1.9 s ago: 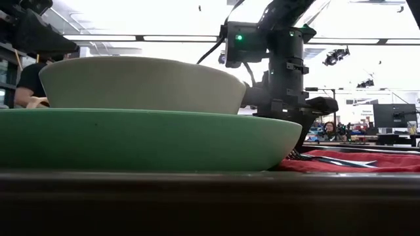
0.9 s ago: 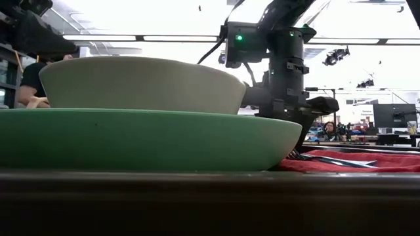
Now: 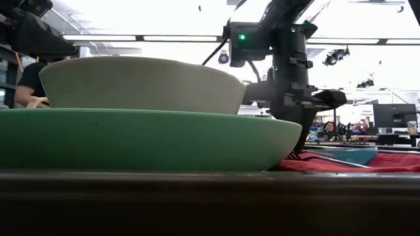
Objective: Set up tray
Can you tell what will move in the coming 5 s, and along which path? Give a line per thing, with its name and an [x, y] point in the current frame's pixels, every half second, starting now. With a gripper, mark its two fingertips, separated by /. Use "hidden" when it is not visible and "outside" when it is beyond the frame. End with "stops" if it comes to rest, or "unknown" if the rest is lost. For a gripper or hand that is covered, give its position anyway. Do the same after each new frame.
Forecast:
teal-handled spoon: [322, 151] [325, 146] [338, 141] [336, 134] [334, 126] [340, 109] [327, 78] [320, 55] [326, 69] [330, 97] [328, 119]
robot's right gripper: [299, 155]/[299, 155] [304, 155]/[304, 155] [311, 137]/[311, 137] [305, 108]/[305, 108] [318, 101]/[318, 101] [324, 90]/[324, 90] [317, 75]/[317, 75] [301, 57]/[301, 57] [300, 69]/[300, 69] [297, 89]/[297, 89] [294, 99]/[294, 99]

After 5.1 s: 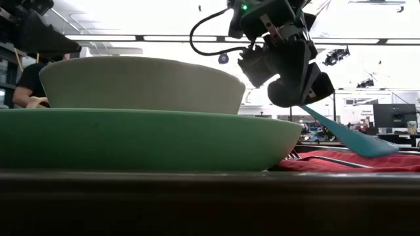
teal-handled spoon: [328, 123] [327, 130] [320, 132] [327, 142] [327, 140] [331, 138] [329, 139] [324, 147] [319, 156] [315, 164] [315, 164]
robot's right gripper: [293, 100]/[293, 100] [291, 106]/[291, 106] [287, 107]/[287, 107] [292, 122]/[292, 122] [288, 119]/[288, 119] [286, 115]/[286, 115] [285, 117]/[285, 117] [283, 120]/[283, 120] [283, 117]/[285, 122] [282, 116]/[286, 122] [310, 117]/[314, 122]

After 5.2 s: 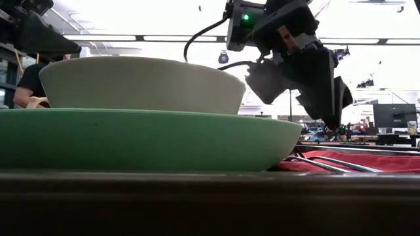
robot's right gripper: [324, 119]/[327, 124] [309, 137]/[314, 139] [314, 141]/[319, 143] [311, 143]/[317, 145] [311, 143]/[323, 147] [307, 143]/[318, 148] [322, 163]/[334, 166] [319, 162]/[330, 165] [314, 148]/[325, 153] [329, 108]/[340, 114] [354, 96]/[363, 97]

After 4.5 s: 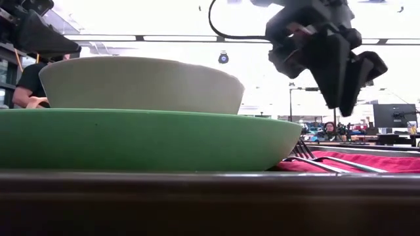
robot's left gripper: [79, 49]/[75, 46] [79, 49]/[75, 46] [79, 49]/[75, 46] [79, 49]/[75, 46] [78, 51]/[74, 49] [79, 51]/[75, 48] [79, 51]/[76, 48] [82, 55]/[79, 53] [84, 59]/[82, 57] stops
robot's right gripper: [329, 108]/[340, 114] [354, 96]/[363, 97] [375, 92]/[383, 89] [363, 91]/[371, 88] [378, 103]/[387, 99] [397, 112]/[407, 110] [374, 127]/[384, 126] [366, 127]/[375, 127] [368, 135]/[378, 133] [366, 140]/[376, 139] [370, 148]/[380, 146]

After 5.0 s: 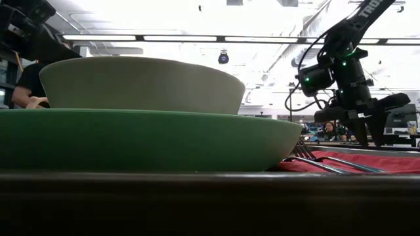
beige-handled knife: hidden hidden hidden hidden hidden hidden hidden hidden hidden [382, 140] [371, 124]
robot's right gripper: [370, 148]/[380, 146] [368, 148]/[378, 146] [377, 153]/[387, 152] [377, 157]/[388, 157] [377, 157]/[388, 157] [380, 157]/[385, 157] [378, 156]/[382, 156] [379, 156]/[383, 156] [380, 156]/[384, 156] [368, 137]/[371, 137] [356, 123]/[360, 123]

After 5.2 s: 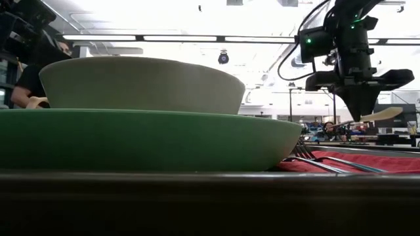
beige-handled knife: [367, 118] [374, 117] [377, 115] [378, 112] [375, 108] [373, 105] [373, 103] [373, 101] [375, 119] [374, 125] [375, 131]
robot's right gripper: [360, 122]/[364, 122] [366, 121]/[371, 121] [369, 120]/[373, 120] [366, 118]/[370, 118] [360, 114]/[364, 114] [339, 111]/[344, 112] [333, 104]/[340, 105] [363, 104]/[371, 105] [367, 125]/[375, 126] [362, 128]/[369, 129] [361, 139]/[368, 140]

